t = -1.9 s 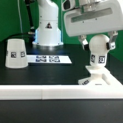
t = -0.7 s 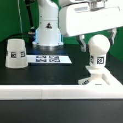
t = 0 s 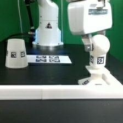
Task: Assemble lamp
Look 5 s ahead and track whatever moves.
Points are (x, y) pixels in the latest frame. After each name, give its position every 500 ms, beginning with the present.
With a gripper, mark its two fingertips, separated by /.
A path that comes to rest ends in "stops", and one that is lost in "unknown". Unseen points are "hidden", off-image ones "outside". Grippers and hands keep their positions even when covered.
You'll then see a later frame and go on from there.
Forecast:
white lamp bulb: (99, 51) (99, 51) (99, 51) (94, 51) (92, 51) (92, 50) (93, 49) (92, 48) (92, 49) (93, 50) (95, 51)
white lamp base: (96, 79) (96, 79) (95, 79) (91, 79) (90, 78) (91, 78) (93, 76) (94, 75) (94, 76) (95, 77) (95, 78)
gripper: (91, 50)/(100, 46) (105, 54)/(97, 50) (103, 54)/(93, 50) (100, 53)/(92, 50) (87, 52)/(89, 50) (84, 52)/(94, 50) (84, 50)/(102, 49) (81, 49)/(102, 48) (81, 50)/(101, 50) (85, 50)/(102, 50) (92, 50)/(102, 51)

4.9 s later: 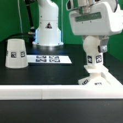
white lamp bulb: (94, 50) (99, 52) (99, 52) (99, 52) (99, 52) (99, 52) (99, 52) (98, 52) (98, 52) (95, 52) (95, 52)
white lamp base: (95, 78) (95, 79) (95, 79) (95, 79) (95, 79) (95, 79) (95, 79) (95, 79) (94, 79) (91, 79) (91, 79)
gripper: (90, 50)/(102, 51) (96, 50)/(104, 52) (91, 47)/(109, 47) (87, 48)/(111, 46) (88, 49)/(112, 46) (89, 50)/(107, 46) (99, 52)/(103, 47) (100, 53)/(98, 48) (99, 52)/(98, 49) (91, 52)/(97, 49) (88, 52)/(102, 50)

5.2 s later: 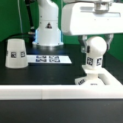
white lamp bulb: (95, 52) (96, 52) (97, 52) (98, 52) (99, 52) (101, 52) (98, 52) stops
white lamp base: (92, 79) (95, 78) (96, 79) (96, 79) (95, 79) (95, 78) stops
gripper: (87, 52)/(103, 50) (86, 51)/(106, 50) (87, 52)/(108, 51) (91, 51)/(108, 52) (95, 51)/(107, 53) (100, 50)/(106, 53) (96, 48)/(110, 51) (93, 49)/(114, 50) (87, 50)/(111, 47) (87, 51)/(109, 47) (95, 52)/(106, 47)

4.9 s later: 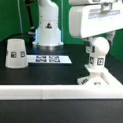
white lamp bulb: (98, 52) (98, 52) (98, 52) (97, 52) (96, 52) (96, 52) (96, 52) (96, 52) (96, 52) (95, 52) (94, 52)
white lamp base: (95, 78) (95, 78) (95, 78) (94, 78) (94, 78) (94, 78) (94, 78) (95, 78) (94, 78) (92, 78) (91, 78)
gripper: (93, 51)/(107, 47) (101, 51)/(102, 46) (101, 52)/(100, 47) (100, 51)/(100, 47) (92, 51)/(103, 48) (89, 50)/(105, 48) (85, 49)/(106, 48) (85, 49)/(106, 49) (86, 49)/(106, 50) (89, 49)/(103, 51) (89, 48)/(104, 52)

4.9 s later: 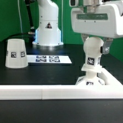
gripper: (89, 48)/(103, 52) (89, 46)/(108, 49) (91, 43)/(111, 45) (85, 42)/(107, 43) (74, 43)/(95, 44) (57, 43)/(78, 43) (26, 39)/(47, 40) (16, 39)/(36, 39) (16, 39)/(35, 39) (18, 36)/(36, 37) (17, 41)/(35, 41)

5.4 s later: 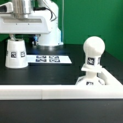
white lamp shade: (17, 54) (19, 52) (22, 51) (30, 46) (45, 36) (59, 29) (73, 28) (87, 27) (95, 30) (94, 40) (94, 49)
gripper: (17, 45)/(34, 45) (23, 45)/(28, 45) (25, 45)/(26, 45) (44, 35)/(46, 35) (61, 21)/(62, 21) (63, 19)/(64, 19) (80, 4)/(82, 3) (103, 1)/(105, 1) (107, 18)/(109, 18) (107, 31)/(108, 31) (105, 35)/(107, 35)

